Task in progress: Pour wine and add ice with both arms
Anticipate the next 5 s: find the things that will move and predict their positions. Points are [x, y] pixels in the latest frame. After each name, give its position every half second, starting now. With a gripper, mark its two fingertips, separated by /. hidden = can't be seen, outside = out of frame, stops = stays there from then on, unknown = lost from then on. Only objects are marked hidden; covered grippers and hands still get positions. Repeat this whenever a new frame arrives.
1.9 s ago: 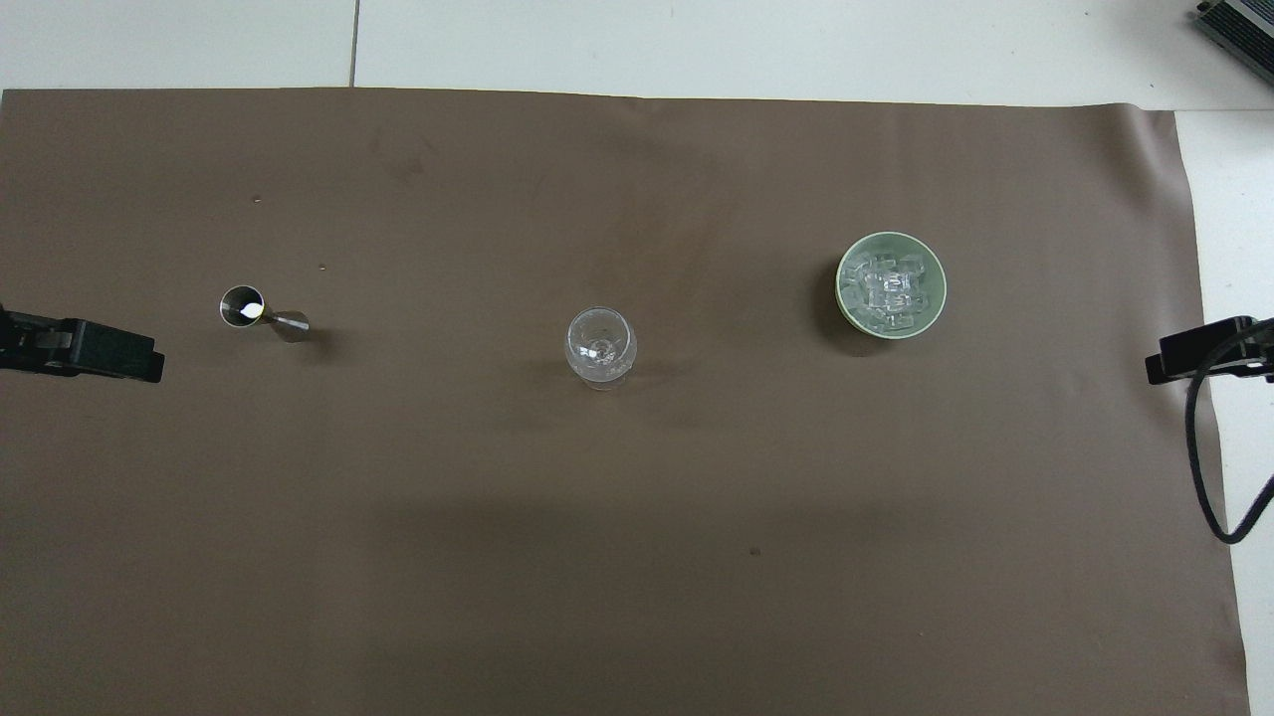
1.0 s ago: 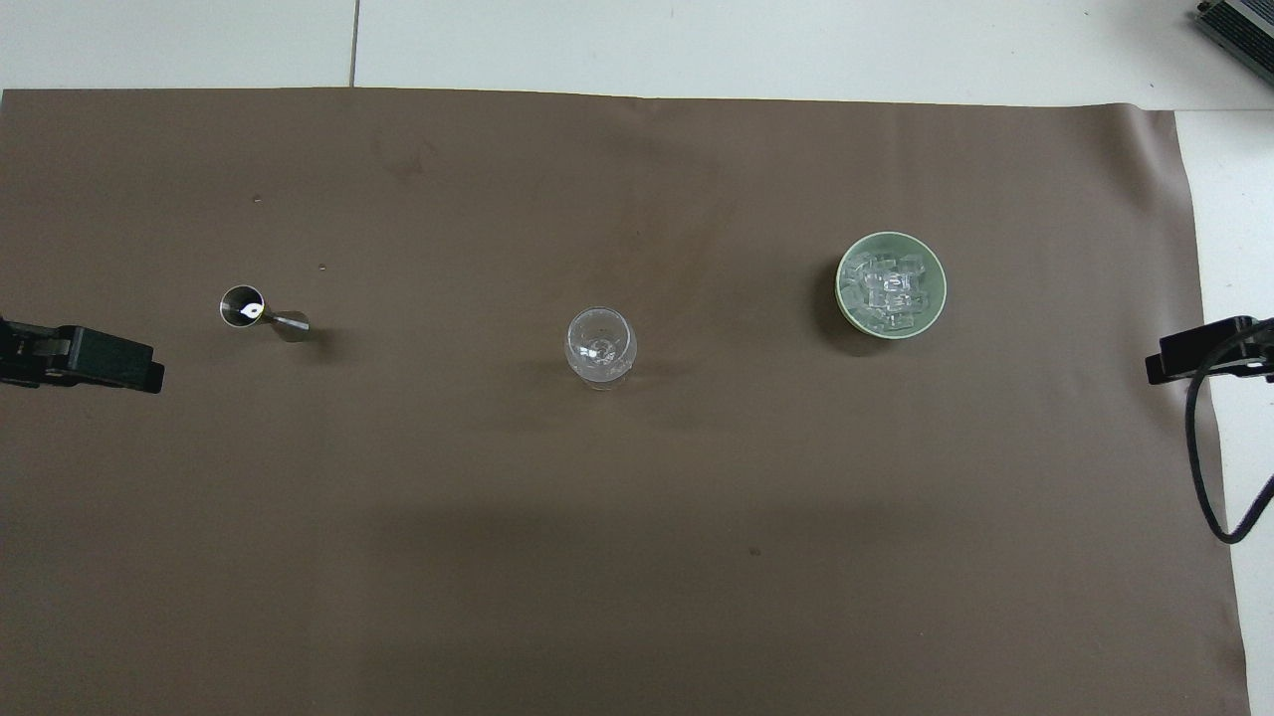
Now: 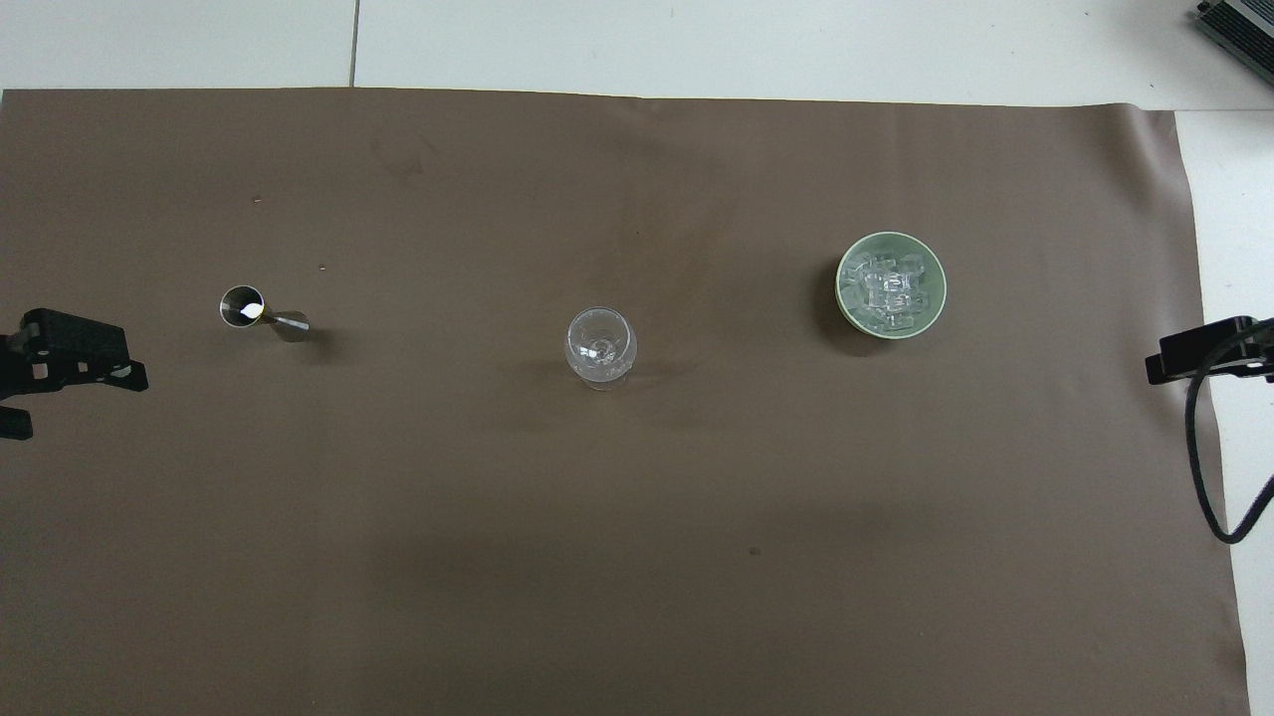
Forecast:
robot's left gripper: [134, 378]/[26, 423] [90, 356]/[22, 443] [87, 332]/[55, 424] [105, 314]/[94, 406] [105, 318]/[102, 406] [124, 327]/[117, 416] [136, 331]/[136, 414] [101, 319]/[117, 396] [116, 317]/[143, 386] [145, 319]/[175, 383] [195, 306]/[227, 368]

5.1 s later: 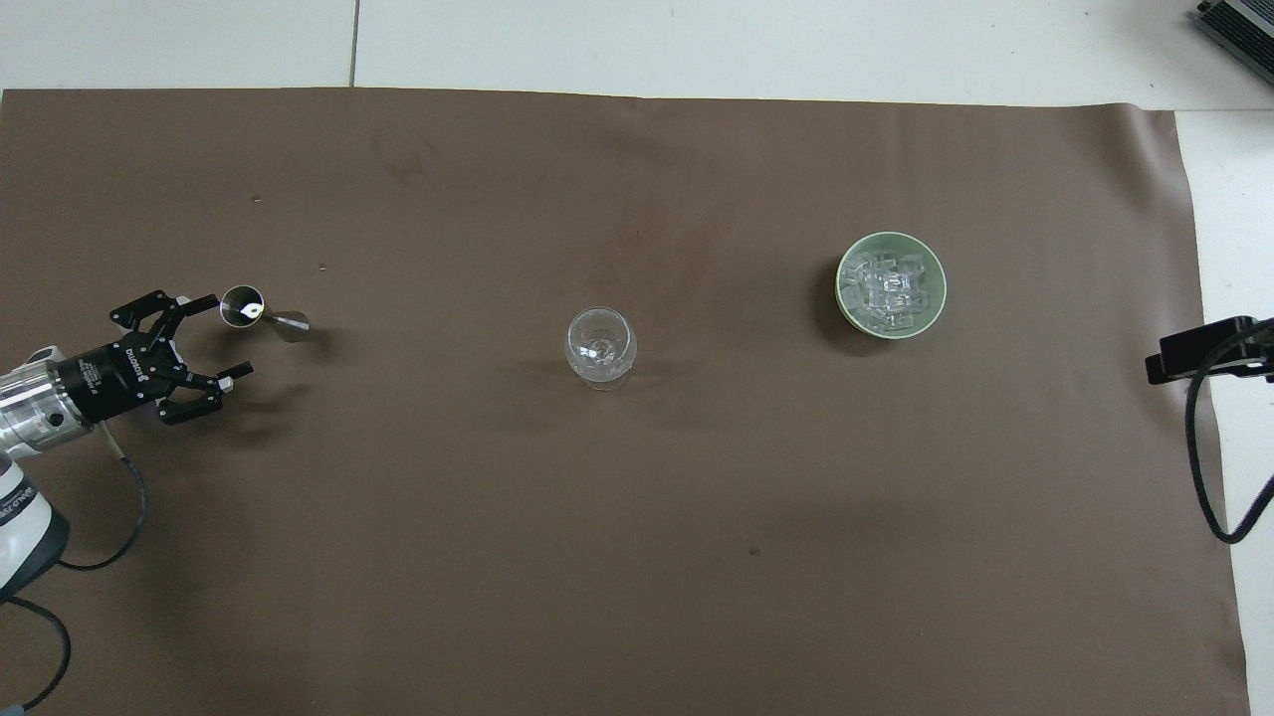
steel jigger: [265, 314] [265, 314] [265, 314] [265, 314] [265, 314] [265, 313] [265, 310] [278, 294] [307, 268] [355, 267] [421, 284]
robot's left gripper: [214, 300]/[246, 361] [244, 285]/[278, 345] [254, 282]/[289, 340] [256, 283]/[288, 337] [268, 290]/[287, 321] [274, 297]/[284, 313] [274, 298]/[282, 311] [287, 288]/[294, 301] [323, 256]/[330, 271] [372, 256]/[378, 273] [434, 272]/[440, 290]

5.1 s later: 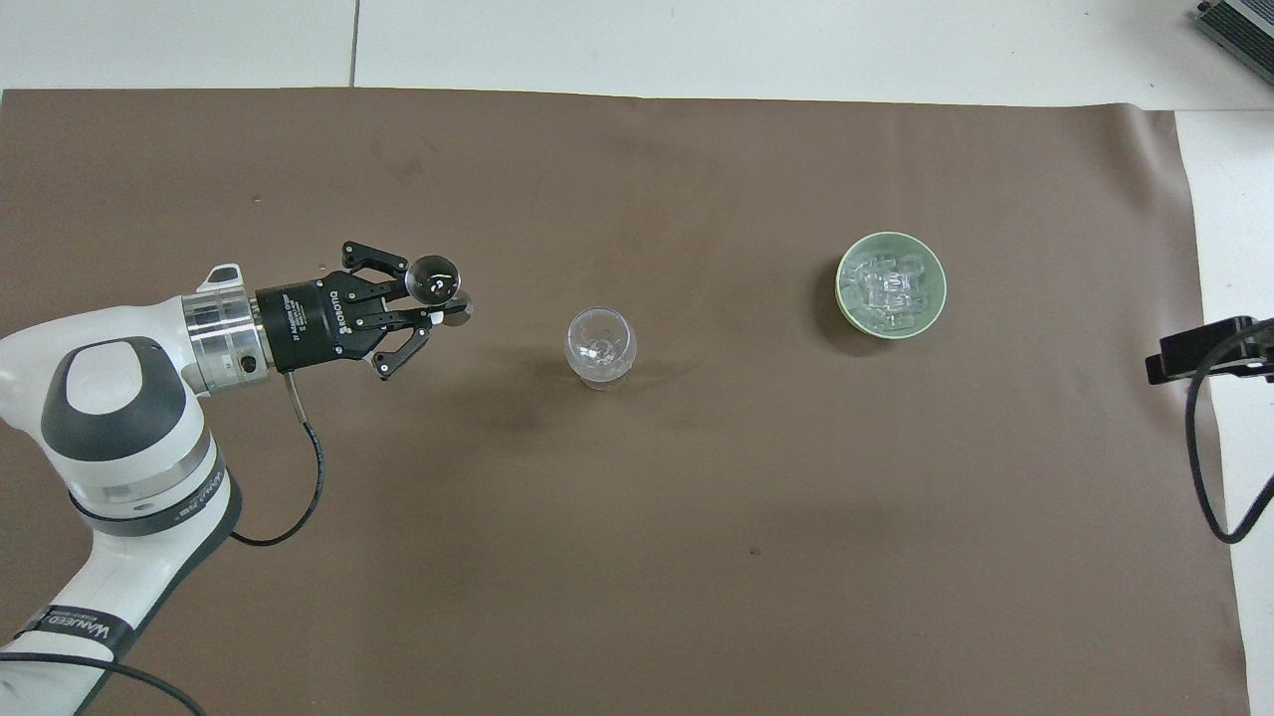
steel jigger: [442, 290] [481, 301] [498, 304] [513, 313] [518, 321] [523, 323] [524, 321] [526, 320] [539, 326] stops
robot's left gripper: [453, 277]/[459, 296] [493, 289]/[499, 307] [506, 291]/[512, 309] [522, 302]/[528, 321] [523, 307]/[527, 325] [528, 309]/[533, 327] [533, 304]/[538, 323] [532, 302]/[537, 321] [544, 306]/[548, 324] [539, 305]/[542, 323] [537, 301]/[539, 320]

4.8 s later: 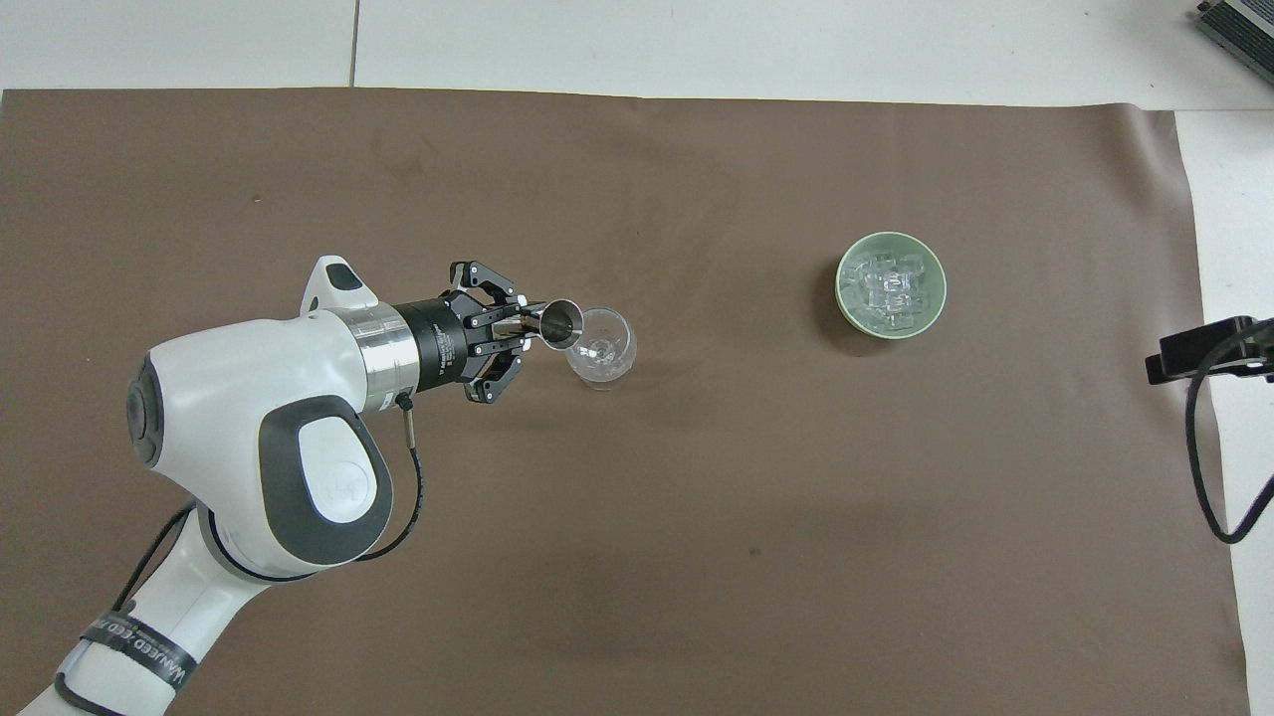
steel jigger: [539, 326] [551, 332] [551, 334] [550, 330] [549, 325] [549, 318] [546, 311] [542, 304] [541, 306] [548, 300] [549, 294]
robot's left gripper: [538, 301]/[540, 320] [549, 308]/[550, 327] [547, 310]/[547, 328] [545, 307]/[544, 325] [543, 300]/[541, 318] [541, 293]/[538, 311] [536, 285]/[534, 303] [528, 277]/[525, 295] [527, 277]/[523, 295] [531, 270]/[527, 288] [532, 264]/[527, 282]

